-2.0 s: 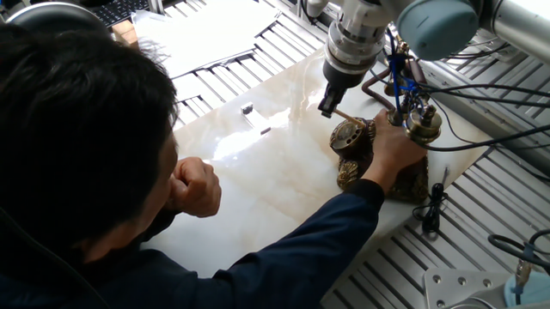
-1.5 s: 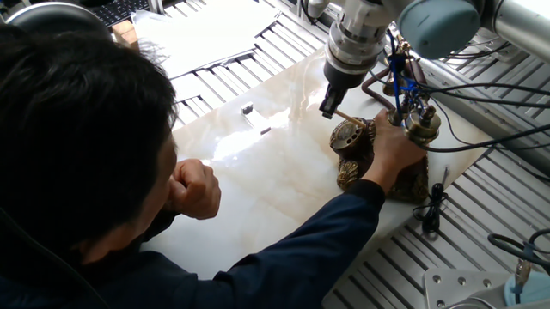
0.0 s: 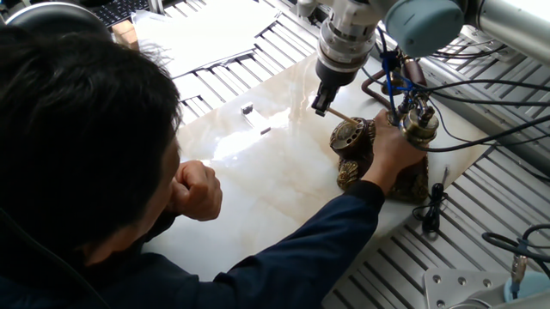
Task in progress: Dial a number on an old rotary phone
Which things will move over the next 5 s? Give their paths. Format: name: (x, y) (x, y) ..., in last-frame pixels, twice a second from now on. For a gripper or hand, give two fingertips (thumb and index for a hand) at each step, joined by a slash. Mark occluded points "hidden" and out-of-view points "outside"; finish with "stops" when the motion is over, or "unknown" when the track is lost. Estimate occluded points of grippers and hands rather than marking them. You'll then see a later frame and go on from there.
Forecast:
wooden stick: (338, 114) (339, 115) (339, 116) (340, 116) (341, 117) (341, 118) (340, 119) (338, 122) (337, 126) stops
hand on the left: (174, 179)/(187, 186) (170, 179)/(183, 187) (167, 179)/(180, 189) (167, 180)/(180, 189) (168, 181)/(180, 191) (171, 185)/(183, 194) (175, 188)/(187, 197) stops
hand on the right: (383, 111)/(408, 119) (364, 118)/(383, 119) (345, 126)/(358, 119) (341, 128)/(353, 120) (363, 131)/(383, 127) (384, 122)/(407, 125) (393, 106)/(413, 118) stops
gripper: (322, 112)/(322, 111) (323, 115)/(323, 114) (324, 114)/(324, 113) (324, 113)/(325, 113) (326, 115)/(327, 114) (330, 117)/(330, 116) (330, 118)/(330, 117) (327, 121)/(327, 120) (324, 122)/(324, 122) stops

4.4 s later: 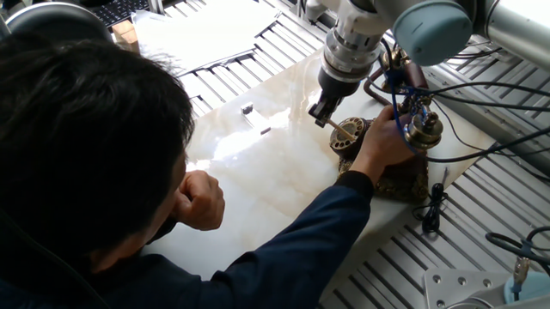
wooden stick: (336, 127) (334, 129) (333, 130) (327, 130) (321, 129) (318, 129) (326, 123) (329, 108) (332, 96) hidden hidden
hand on the left: (177, 190)/(189, 198) (177, 191)/(189, 199) (180, 190)/(192, 197) (284, 225)/(309, 197) (283, 231)/(310, 201) (282, 234)/(310, 203) (279, 233)/(308, 202) (278, 231)/(308, 200) (278, 229)/(308, 198) (273, 229)/(304, 199) (268, 229)/(301, 199)
gripper: (323, 123)/(323, 123) (322, 125)/(322, 124) (319, 126)/(320, 126) (318, 125)/(318, 124) (317, 120)/(318, 119) (311, 117)/(312, 117) (314, 119)/(315, 119) (317, 106)/(318, 106) (318, 93)/(318, 92) (311, 90)/(314, 86) (300, 97)/(310, 81)

